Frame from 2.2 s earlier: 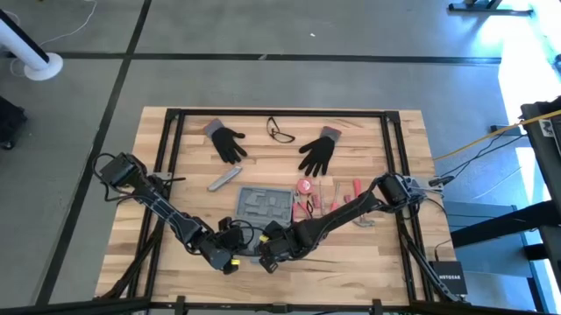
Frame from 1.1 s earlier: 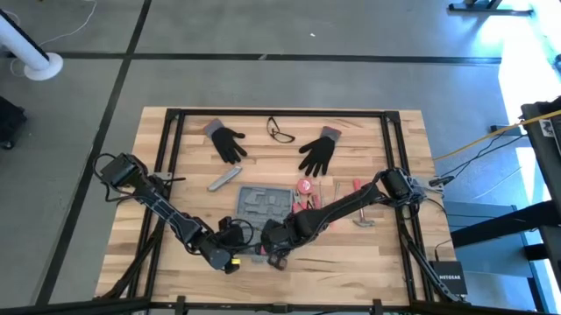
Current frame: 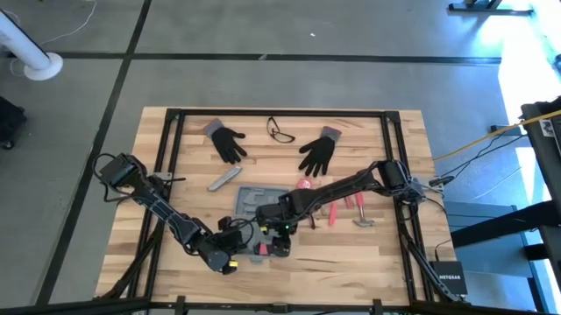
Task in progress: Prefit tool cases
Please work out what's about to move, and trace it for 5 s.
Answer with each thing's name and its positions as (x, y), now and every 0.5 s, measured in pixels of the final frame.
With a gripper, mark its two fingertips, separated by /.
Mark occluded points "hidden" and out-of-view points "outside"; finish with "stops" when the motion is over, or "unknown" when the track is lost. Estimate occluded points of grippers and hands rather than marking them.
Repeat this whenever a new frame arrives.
gray plastic tool case: (262, 222) (263, 221) (265, 220) (265, 220) (265, 220) (266, 220) (261, 225) (255, 229) (253, 225) (254, 213) (258, 212)
hex key set in pink holder: (262, 249) (263, 247) (265, 245) (265, 244) (264, 245) (262, 248) (256, 253) (249, 257) (247, 253) (250, 240) (257, 238)
robot's left gripper: (244, 247)/(244, 247) (247, 242)/(247, 242) (247, 241)/(247, 241) (247, 240)/(247, 240) (247, 240)/(247, 240) (247, 239)/(247, 239) (234, 247)/(234, 247) (228, 250)/(228, 250) (227, 244)/(227, 244) (233, 233)/(233, 233) (239, 232)/(239, 232)
robot's right gripper: (279, 247)/(281, 235) (279, 251)/(280, 240) (281, 246)/(281, 240) (284, 245)/(284, 239) (283, 242)/(283, 242) (277, 248)/(277, 248) (284, 222)/(284, 221) (297, 197)/(297, 197) (299, 211)/(299, 211) (277, 222)/(278, 218) (269, 229)/(274, 222)

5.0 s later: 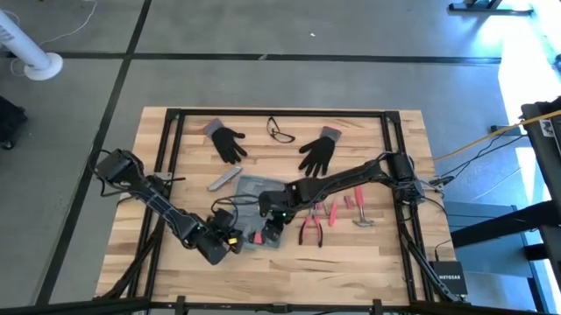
robot's left gripper: (239, 232)/(239, 232) (247, 224)/(247, 224) (245, 212)/(245, 212) (244, 226)/(244, 226) (246, 239)/(246, 239) (247, 236)/(247, 236) (247, 237)/(247, 237) (247, 237)/(247, 237) (247, 236)/(247, 236) (244, 239)/(244, 239) (243, 241)/(243, 244)
robot's right gripper: (269, 229)/(274, 222) (267, 229)/(272, 222) (280, 233)/(280, 233) (280, 239)/(280, 239) (279, 239)/(279, 239) (277, 247)/(277, 247) (275, 244)/(275, 244) (268, 242)/(268, 242) (255, 240)/(255, 240) (261, 235)/(262, 235) (259, 242)/(265, 232)

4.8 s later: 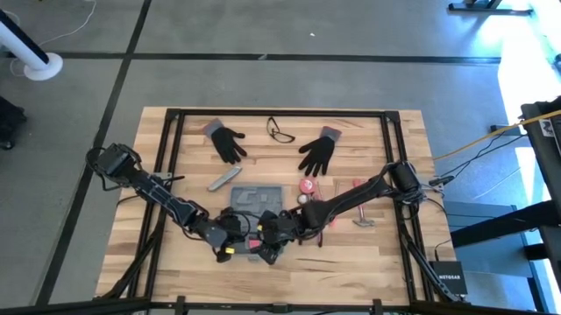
gray plastic tool case: (256, 220) (254, 223) (253, 223) (252, 223) (255, 223) (258, 222) (264, 223) (268, 226) (269, 225) (269, 224) (254, 225)
hex key set in pink holder: (255, 246) (254, 248) (253, 249) (253, 249) (256, 248) (259, 247) (263, 250) (265, 254) hidden hidden hidden
robot's left gripper: (244, 241)/(244, 242) (242, 244)/(242, 247) (227, 238)/(227, 241) (216, 248)/(216, 251) (230, 255)/(230, 258) (233, 251)/(233, 254) (234, 248)/(234, 252) (234, 248)/(234, 251) (233, 236)/(233, 240) (262, 223)/(262, 223) (255, 218)/(255, 218)
robot's right gripper: (262, 244)/(265, 238) (255, 233)/(262, 222) (255, 230)/(261, 218) (259, 241)/(263, 229) (259, 245)/(262, 233) (259, 249)/(262, 236) (261, 247)/(262, 242) (261, 244)/(261, 244) (277, 210)/(277, 210) (297, 195)/(297, 195) (300, 190)/(300, 190)

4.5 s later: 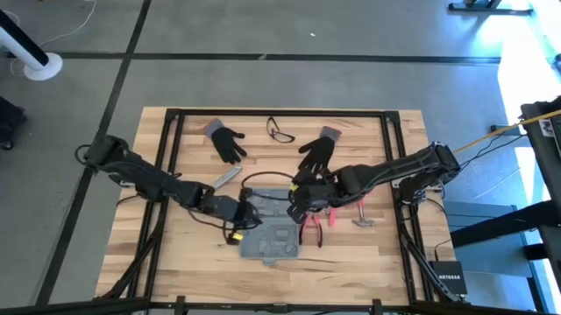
gray plastic tool case: (269, 224) (254, 225) (239, 227) (224, 228) (218, 229) (219, 231) (228, 245) (222, 241) (222, 241) (231, 228) (222, 223)
robot's left gripper: (262, 223)/(262, 223) (255, 218)/(255, 218) (222, 231)/(222, 231) (206, 227)/(206, 227) (200, 229)/(200, 229) (204, 230)/(204, 230) (218, 241)/(218, 241) (230, 234)/(230, 234) (233, 236)/(233, 236) (245, 223)/(245, 223) (232, 212)/(232, 212)
robot's right gripper: (297, 195)/(297, 195) (300, 190)/(300, 190) (299, 198)/(299, 198) (290, 203)/(290, 203) (291, 206)/(294, 205) (283, 210)/(290, 205) (284, 215)/(290, 211) (279, 214)/(284, 210) (281, 219)/(287, 215) stops

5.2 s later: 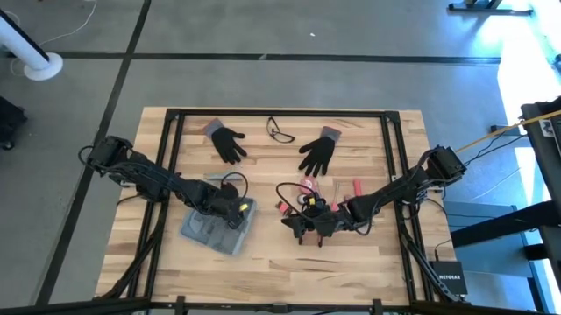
robot's left gripper: (231, 211)/(231, 211) (234, 198)/(234, 198) (234, 203)/(234, 203) (232, 204)/(232, 204) (231, 207)/(231, 207) (229, 209)/(229, 209) (228, 211)/(228, 211) (227, 211)/(227, 212) (226, 215)/(226, 215) stops
robot's right gripper: (283, 220)/(289, 216) (284, 217)/(290, 212) (296, 195)/(297, 194) (298, 202)/(298, 202) (295, 207)/(295, 207) (293, 210)/(293, 210) (293, 207)/(293, 207) (290, 220)/(290, 220) (291, 211)/(291, 211) (309, 195)/(309, 195) (303, 200)/(303, 200)

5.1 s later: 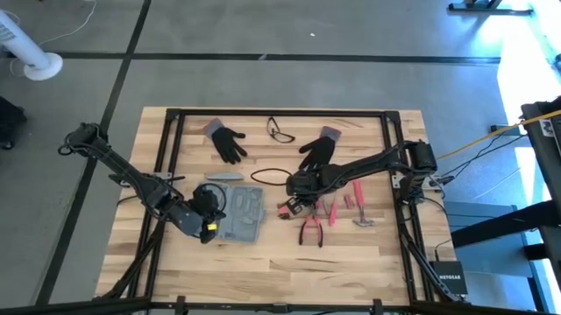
hex key set in pink holder: (284, 211) (284, 211) (284, 211) hidden hidden hidden hidden (280, 212) (273, 213) stops
robot's right gripper: (302, 200)/(302, 200) (299, 212)/(299, 212) (295, 207)/(295, 207) (288, 206)/(288, 206) (289, 210)/(289, 210) (284, 214)/(284, 214) (288, 216)/(288, 216) (288, 217)/(288, 217) (281, 217)/(281, 217) (296, 211)/(296, 211) (307, 211)/(307, 211)

